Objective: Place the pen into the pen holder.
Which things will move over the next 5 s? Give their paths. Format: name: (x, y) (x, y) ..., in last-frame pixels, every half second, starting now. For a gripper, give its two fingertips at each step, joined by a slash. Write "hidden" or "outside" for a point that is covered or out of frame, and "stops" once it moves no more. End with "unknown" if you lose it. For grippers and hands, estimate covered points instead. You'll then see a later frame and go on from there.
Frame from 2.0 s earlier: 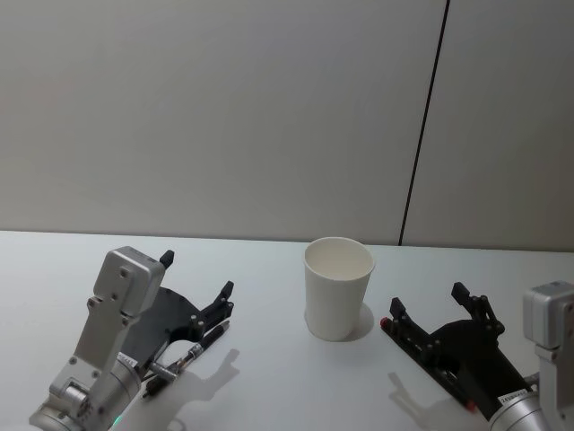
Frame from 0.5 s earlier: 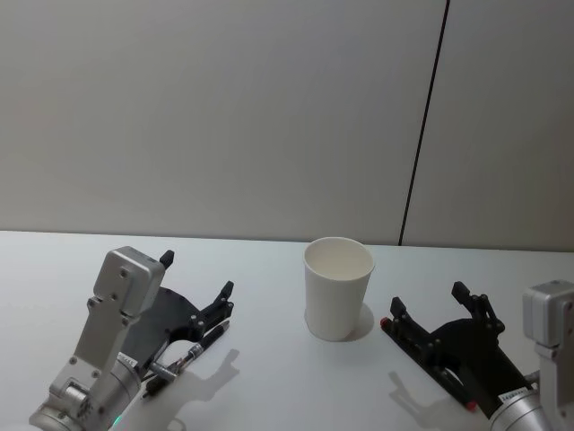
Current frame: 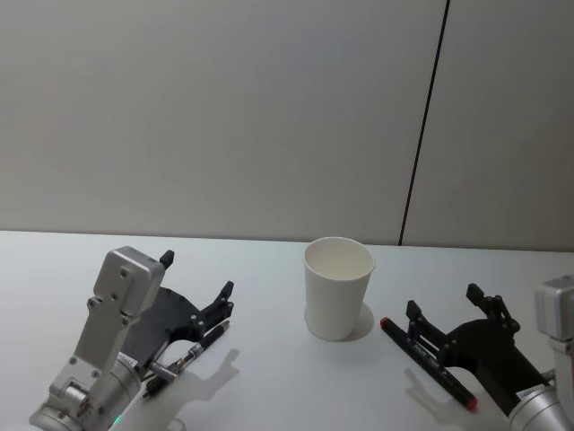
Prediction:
right gripper: (411, 303)/(472, 286) (418, 319)/(477, 300) (403, 332)/(458, 310) (400, 337)/(455, 320) (398, 344)/(453, 326) (394, 349)/(448, 333) (392, 352)/(445, 336) (391, 354)/(443, 338) (393, 353)/(437, 339) (397, 352)/(430, 341) (409, 350)/(422, 345)

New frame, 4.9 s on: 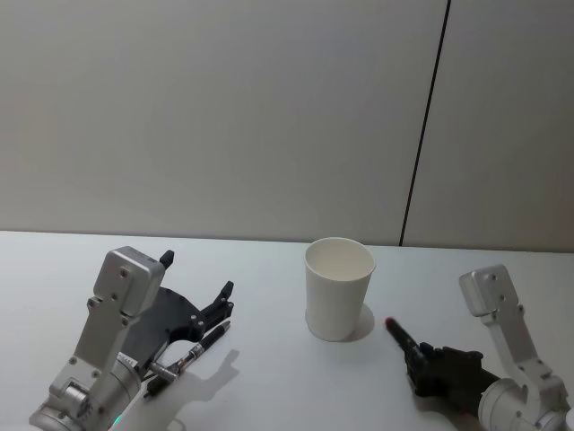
black marker with red ends: (424, 366) (424, 366) (428, 333) (432, 300) (426, 238) (414, 182) (376, 172) (353, 175) (343, 187) (333, 200) (326, 210)
right gripper: (409, 350)/(422, 345) (409, 350)/(422, 345) (415, 316)/(429, 311) (421, 281)/(435, 277) (416, 221)/(432, 217) (404, 168)/(422, 163) (366, 159)/(384, 152) (343, 162)/(360, 154) (333, 175)/(350, 167) (323, 189)/(340, 181) (317, 198)/(333, 189)

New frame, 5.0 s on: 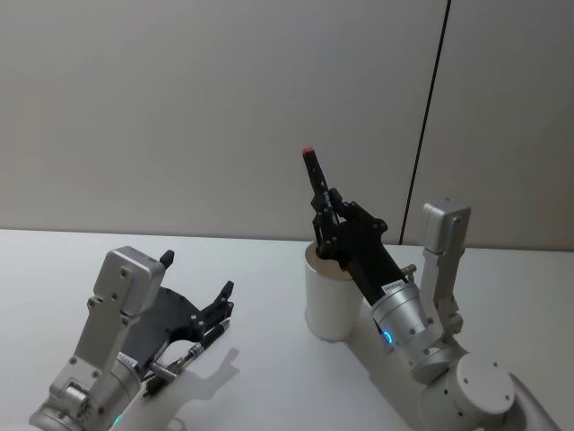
black marker with red ends: (326, 210) (327, 254) (329, 262) stops
left gripper: (170, 252)/(231, 283) (170, 252)/(231, 283) (170, 252)/(231, 283) (170, 252)/(231, 283) (170, 252)/(231, 283) (170, 252)/(231, 283) (170, 252)/(231, 283) (170, 252)/(231, 283) (170, 255)/(230, 286) (169, 270)/(228, 301) (165, 287)/(222, 318)
right gripper: (317, 198)/(333, 189) (309, 197)/(335, 190) (301, 199)/(346, 189) (320, 192)/(373, 185) (361, 182)/(416, 182) (370, 201)/(425, 199) (385, 248)/(443, 240) (393, 286)/(455, 273) (395, 300)/(457, 285) stops

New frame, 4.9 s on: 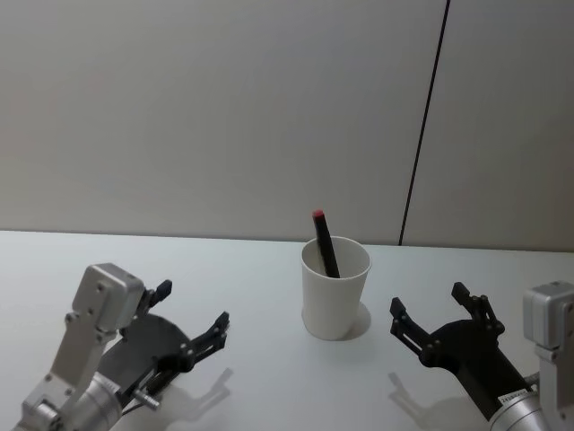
left gripper: (169, 282)/(226, 313) (152, 306)/(207, 339) (147, 321)/(198, 351) (140, 329)/(189, 359) (139, 335)/(185, 365) (145, 339)/(191, 367) (145, 343)/(191, 372) (147, 345)/(189, 372) (152, 347)/(185, 369) (158, 351)/(181, 366) (163, 354)/(180, 366)

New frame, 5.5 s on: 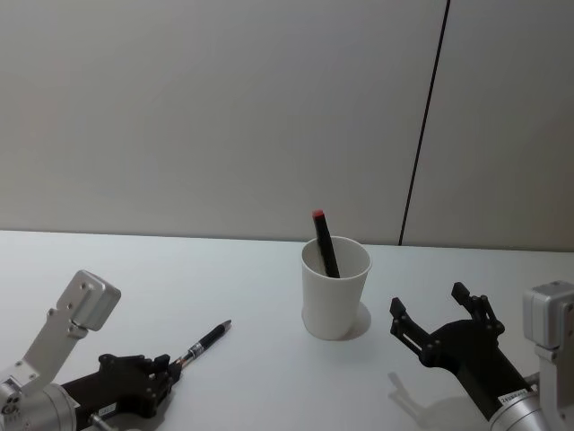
black and silver ballpoint pen: (187, 357) (180, 332) (181, 295) (214, 275) (255, 260) (284, 258) (295, 260) (310, 268) (325, 276) (334, 282) (335, 283)
left gripper: (168, 357)/(178, 365) (162, 333)/(174, 341) (164, 297)/(177, 305) (195, 278)/(207, 289) (233, 263)/(245, 277) (260, 262)/(271, 277) (273, 263)/(284, 278) (287, 270)/(297, 287) (299, 279)/(309, 297) (308, 284)/(317, 303) (308, 285)/(318, 304)

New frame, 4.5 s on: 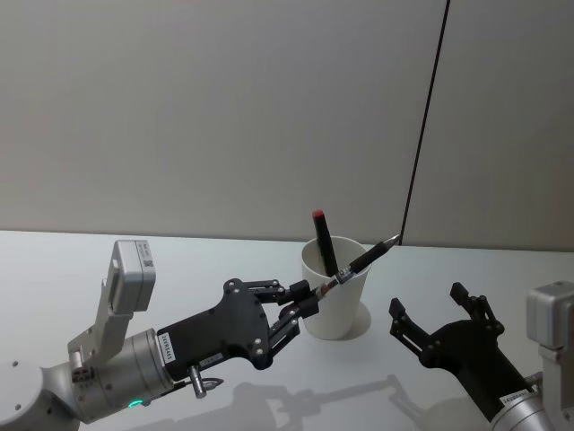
right gripper: (395, 300)/(456, 285) (393, 302)/(447, 288) (392, 305)/(438, 292) (390, 299)/(427, 291) (386, 282)/(409, 283) (372, 272)/(383, 280) (365, 263)/(373, 273) (357, 254)/(363, 265) (351, 249)/(360, 264) (347, 244)/(357, 264) (346, 241)/(356, 265)

